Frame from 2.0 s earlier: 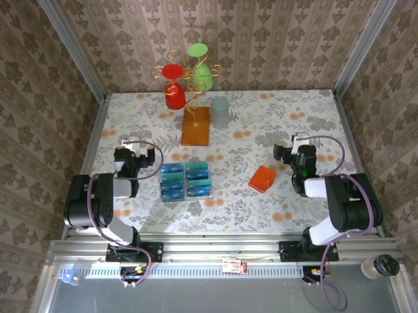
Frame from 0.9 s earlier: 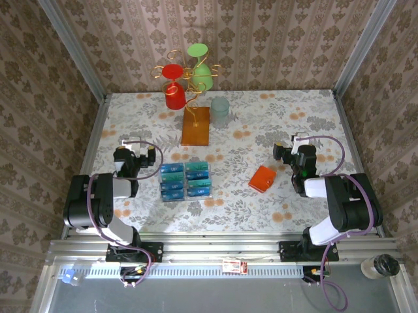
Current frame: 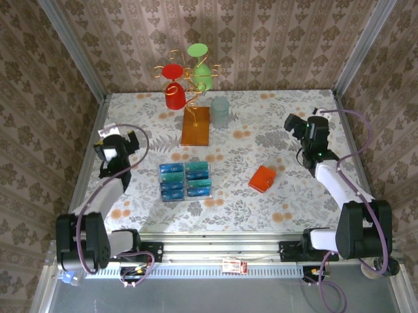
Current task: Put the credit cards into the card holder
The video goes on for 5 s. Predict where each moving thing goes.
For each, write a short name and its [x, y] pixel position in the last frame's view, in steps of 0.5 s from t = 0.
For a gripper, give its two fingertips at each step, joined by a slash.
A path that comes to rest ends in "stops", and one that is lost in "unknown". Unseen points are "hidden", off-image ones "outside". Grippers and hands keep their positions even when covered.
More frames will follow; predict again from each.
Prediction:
clear rack of blue and green cards: [185, 181] [185, 181] [185, 181] [185, 181] [188, 178] [193, 172] [211, 157] [227, 150] [231, 148] stops
robot's left gripper: [104, 142]/[128, 134] [124, 171]/[144, 158] [147, 184]/[162, 174] [153, 182]/[167, 172] [158, 180]/[174, 171] [167, 174]/[183, 166] [189, 153]/[206, 148] [205, 147]/[221, 142] [205, 144]/[221, 140] [193, 144]/[210, 141] [190, 161]/[208, 159]
robot's right gripper: [294, 117]/[315, 128] [246, 153]/[264, 154] [220, 200]/[239, 190] [212, 200]/[230, 190] [210, 198]/[228, 188] [219, 186]/[238, 179] [234, 173]/[254, 170] [246, 166]/[266, 166] [251, 164]/[272, 165] [259, 181]/[270, 188] [255, 180]/[260, 188]

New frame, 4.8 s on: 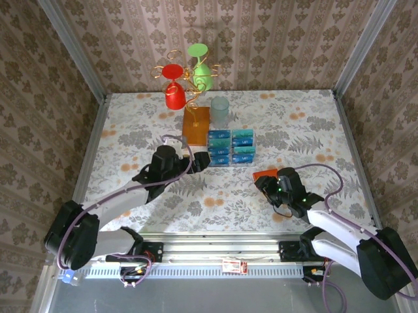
red card holder wallet: [267, 179] [267, 179] [267, 178] [268, 177] [251, 174] [235, 171] [221, 169] [210, 168] [202, 167] stops
robot's left gripper: [190, 156]/[208, 154] [190, 163]/[209, 162] [191, 164]/[210, 162] [193, 166]/[211, 165] [194, 166]/[213, 166] [187, 163]/[206, 161] [183, 164]/[198, 159] [189, 159]/[201, 152] [196, 156]/[205, 150] [200, 153]/[206, 149] [201, 151]/[205, 149]
robot's right gripper: [256, 183]/[262, 190] [255, 181]/[259, 188] [257, 183]/[260, 188] [260, 183]/[261, 186] [262, 184]/[262, 184] [249, 179]/[249, 179] [217, 177]/[217, 177] [208, 177]/[208, 177] stops

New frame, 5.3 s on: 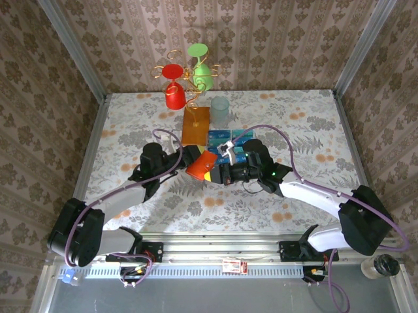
robot's left gripper: [202, 150]/[204, 149] [198, 153]/[199, 152] [196, 155]/[197, 154] [195, 156]/[196, 156] [195, 156]/[197, 155] [196, 154]/[197, 154] [196, 153]/[198, 152] [196, 152]/[198, 152] [196, 152]/[198, 152] [197, 155]/[199, 155] [196, 149]/[197, 149]
robot's right gripper: [205, 177]/[205, 177] [219, 170]/[226, 170] [212, 168]/[223, 167] [205, 170]/[217, 170] [203, 169]/[210, 169] [220, 185]/[220, 185] [214, 170]/[222, 171] [203, 168]/[212, 168] [206, 171]/[210, 171] [209, 174]/[209, 174] [229, 178]/[234, 179]

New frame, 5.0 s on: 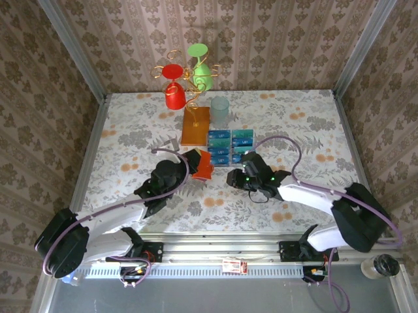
red card holder wallet: [202, 165] [201, 150] [200, 142] [201, 142] [202, 142] [204, 143] [210, 151] [216, 160] [221, 172] [224, 174] [226, 176]
robot's left gripper: [196, 149]/[197, 149] [188, 136]/[189, 135] [185, 130]/[186, 129] [187, 131]/[187, 130] [188, 132]/[188, 130] [190, 132]/[190, 131] [192, 134]/[192, 133] [180, 153]/[189, 141] [189, 150]/[212, 147] [205, 151]/[228, 151] [202, 159]/[225, 161]
robot's right gripper: [229, 178]/[234, 180] [222, 163]/[229, 167] [211, 157]/[215, 162] [210, 156]/[214, 161] [211, 152]/[215, 157] [212, 147]/[215, 152] [213, 148]/[213, 148] [223, 161]/[223, 161] [230, 174]/[230, 174] [232, 175]/[232, 175] [236, 175]/[236, 176]

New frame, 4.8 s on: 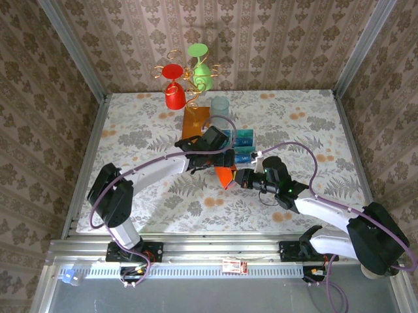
red card holder wallet: [225, 174] [226, 178] [227, 182] [227, 186] [226, 188] [225, 189] [227, 189] [229, 190] [230, 190] [225, 191] [223, 191]
robot's left gripper: [205, 157]/[228, 158] [195, 165]/[218, 167] [189, 178]/[212, 180] [195, 175]/[216, 183] [196, 179]/[218, 187] [193, 181]/[215, 188] [196, 179]/[219, 182] [215, 169]/[236, 166] [223, 177]/[242, 171] [212, 183]/[233, 180] [207, 187]/[224, 187]
robot's right gripper: [234, 174]/[234, 174] [238, 175]/[238, 175] [242, 182]/[242, 182] [239, 187]/[239, 187] [239, 189]/[239, 189] [239, 190]/[239, 190] [239, 192]/[239, 192] stops

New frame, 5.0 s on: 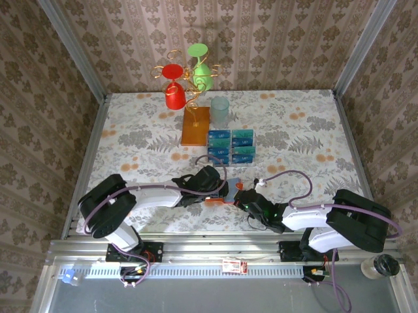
robot's right gripper: [238, 194]/[238, 194] [238, 194]/[238, 194] [249, 180]/[254, 184] [241, 182]/[254, 186] [242, 186]/[252, 188] [253, 187]/[254, 187] [257, 192]/[257, 192] [251, 188]/[251, 188] [237, 187]/[237, 187] [244, 182]/[244, 182] [251, 189]/[251, 189]

